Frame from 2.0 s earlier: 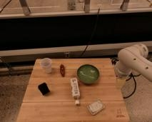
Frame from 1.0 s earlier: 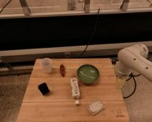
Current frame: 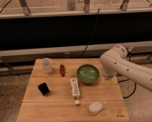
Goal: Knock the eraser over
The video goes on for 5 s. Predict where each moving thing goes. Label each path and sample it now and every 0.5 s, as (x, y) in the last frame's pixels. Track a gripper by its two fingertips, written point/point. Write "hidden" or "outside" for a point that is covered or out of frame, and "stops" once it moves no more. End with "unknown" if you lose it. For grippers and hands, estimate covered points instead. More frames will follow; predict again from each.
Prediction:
robot's right gripper: (107, 88)/(101, 72) (102, 89)/(94, 73) (96, 90)/(88, 74) (92, 91)/(83, 76) (85, 93)/(76, 78) (81, 94)/(71, 80) (79, 95)/(68, 81) (79, 95)/(69, 81) (78, 96)/(68, 82) (78, 97)/(68, 83) (78, 97)/(68, 84)

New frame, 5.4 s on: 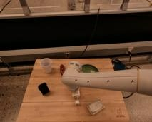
robot's right gripper: (75, 95)/(70, 88) (74, 93)/(72, 91) (73, 94)/(72, 93) (71, 95)/(70, 94) (69, 96)/(68, 95) (66, 96)/(65, 95) (64, 96)/(63, 95) (60, 96)/(58, 95) (56, 96)/(54, 95) (50, 95)/(49, 94) (47, 96)/(45, 95)

